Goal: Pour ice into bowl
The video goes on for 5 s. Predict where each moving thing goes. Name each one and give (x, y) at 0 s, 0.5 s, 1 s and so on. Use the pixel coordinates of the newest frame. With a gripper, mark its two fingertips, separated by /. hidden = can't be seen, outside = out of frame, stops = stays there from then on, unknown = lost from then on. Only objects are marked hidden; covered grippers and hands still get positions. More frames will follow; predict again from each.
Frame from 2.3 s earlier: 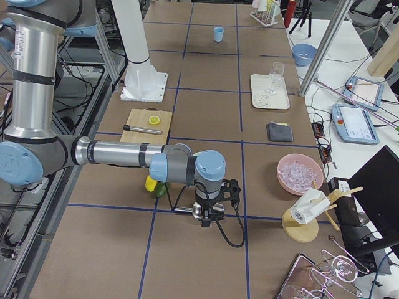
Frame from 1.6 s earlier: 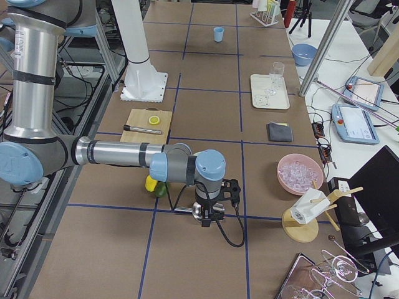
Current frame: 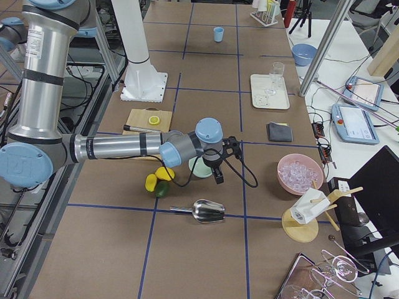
light green bowl: (201, 167) (201, 167) (202, 166) (206, 161) (210, 143) (216, 116) (219, 93) (217, 78) (216, 64) stops
robot's right gripper: (212, 162)/(220, 180) (207, 163)/(212, 180) (205, 166)/(209, 181) (207, 172)/(208, 174) (213, 157)/(213, 158) (221, 128)/(221, 128) (219, 99)/(219, 100) (216, 78)/(216, 79) (215, 71)/(215, 72) (216, 71)/(216, 72) (219, 66)/(218, 71)

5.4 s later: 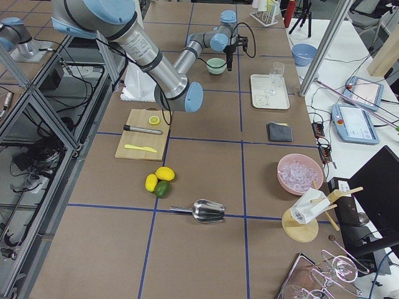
robot's left gripper: outside outside outside outside (228, 8)/(223, 12) (220, 15)/(217, 20) (215, 24)/(213, 29) (213, 28)/(212, 34) (216, 33)/(215, 39) (217, 37)/(216, 43) (219, 37)/(217, 43)
robot's right gripper: (229, 60)/(229, 70) (244, 85)/(247, 97) (253, 128)/(262, 143) (241, 162)/(251, 180) (235, 169)/(244, 188) (234, 171)/(243, 190) stops

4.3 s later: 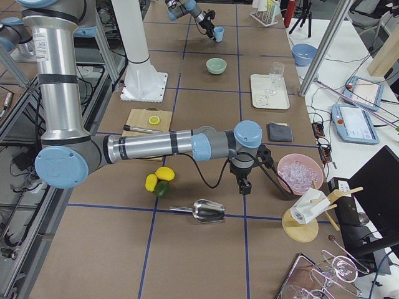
light blue cup: (218, 34) (219, 34) (219, 34) (219, 34) (224, 31) (228, 27) (234, 26) (238, 28) (239, 31) (236, 36) (232, 41)
robot's left gripper: (217, 35)/(215, 41) (218, 37)/(217, 43) (219, 36)/(218, 42) (220, 35)/(219, 40) (221, 34)/(220, 38) (230, 26)/(227, 32) (237, 27)/(233, 33) (242, 27)/(238, 34) (243, 33)/(239, 41) (238, 39)/(234, 48) (237, 39)/(233, 49)

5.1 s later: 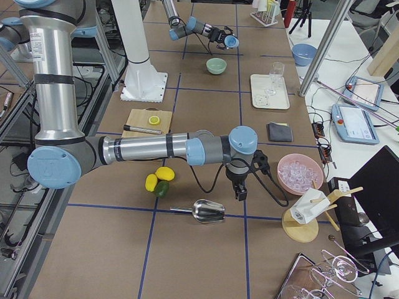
light blue cup: (231, 42) (229, 44) (228, 46) (226, 48) (225, 48) (225, 48) (225, 48) (225, 44) (225, 40) stops
robot's left gripper: (236, 40)/(232, 49) (235, 41)/(232, 49) (233, 44)/(230, 51) (231, 45)/(228, 51) (230, 46)/(228, 51) (230, 46)/(228, 50) (230, 46)/(228, 50) (230, 46)/(228, 49) (230, 38)/(228, 44) stops

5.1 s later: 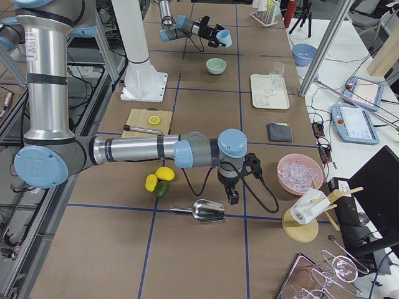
light blue cup: (224, 38) (228, 38) (228, 35) (227, 28) (225, 26) (221, 31) (220, 31) stops
robot's left gripper: (230, 37)/(226, 46) (230, 41)/(227, 47) (232, 36)/(230, 40) (227, 30)/(227, 33) (227, 26)/(227, 30) (222, 33)/(222, 37) (221, 31)/(221, 35) (220, 32)/(220, 37) (220, 33)/(219, 38) (220, 31)/(218, 37) (223, 25)/(221, 32)

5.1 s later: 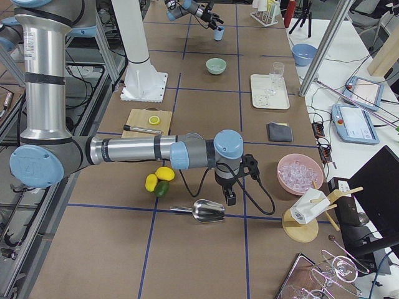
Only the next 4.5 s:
robot's left gripper: (224, 23)/(222, 30) (232, 13)/(229, 21) (239, 2)/(234, 11) outside/(232, 0) outside outside stops
robot's right gripper: (222, 181)/(229, 202) (223, 180)/(229, 200) (223, 177)/(230, 198) (225, 172)/(231, 192) (226, 155)/(233, 175) (222, 110)/(229, 126) (217, 72)/(220, 85) (220, 57)/(221, 67) (220, 60)/(220, 68) (217, 67)/(217, 75)

